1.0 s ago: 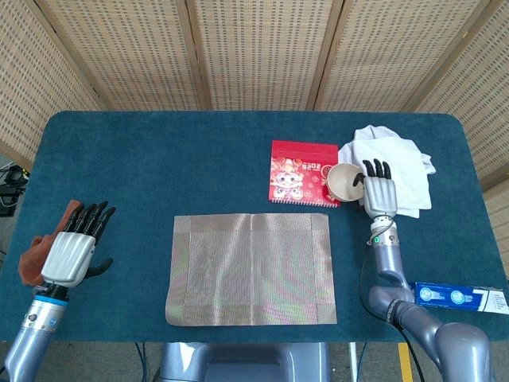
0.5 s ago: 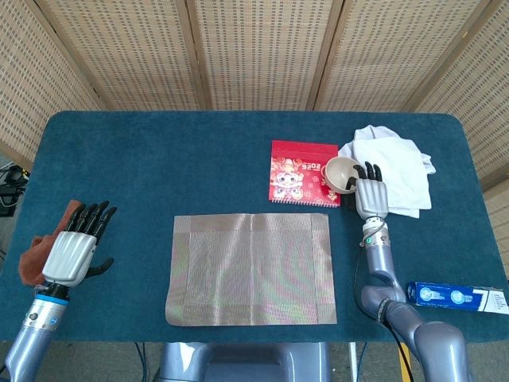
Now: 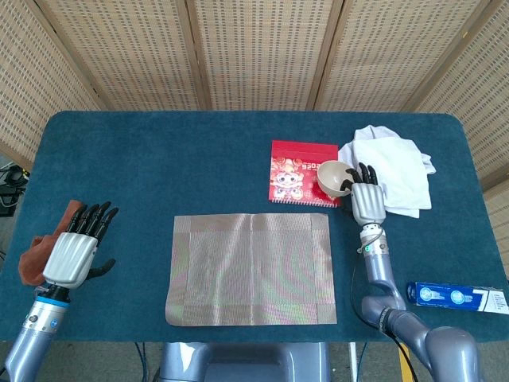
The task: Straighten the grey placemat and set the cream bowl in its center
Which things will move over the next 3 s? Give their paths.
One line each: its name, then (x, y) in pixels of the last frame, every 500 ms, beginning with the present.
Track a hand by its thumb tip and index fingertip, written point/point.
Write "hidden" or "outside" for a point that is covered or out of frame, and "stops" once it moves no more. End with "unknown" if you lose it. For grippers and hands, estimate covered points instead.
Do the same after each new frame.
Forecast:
cream bowl: (336, 178) (323, 195) (289, 223) (259, 245) (257, 252) (259, 256) (259, 256)
left hand: (115, 260)/(118, 208) (116, 264)/(120, 212) (115, 269)/(119, 217) (112, 270)/(115, 218) (110, 269)/(114, 218) (104, 271)/(106, 220) (95, 274)/(95, 222)
right hand: (341, 198)/(342, 189) (331, 216)/(331, 208) (302, 242)/(300, 236) (274, 263)/(272, 257) (285, 269)/(280, 252) (338, 270)/(333, 232) (384, 271)/(383, 224)

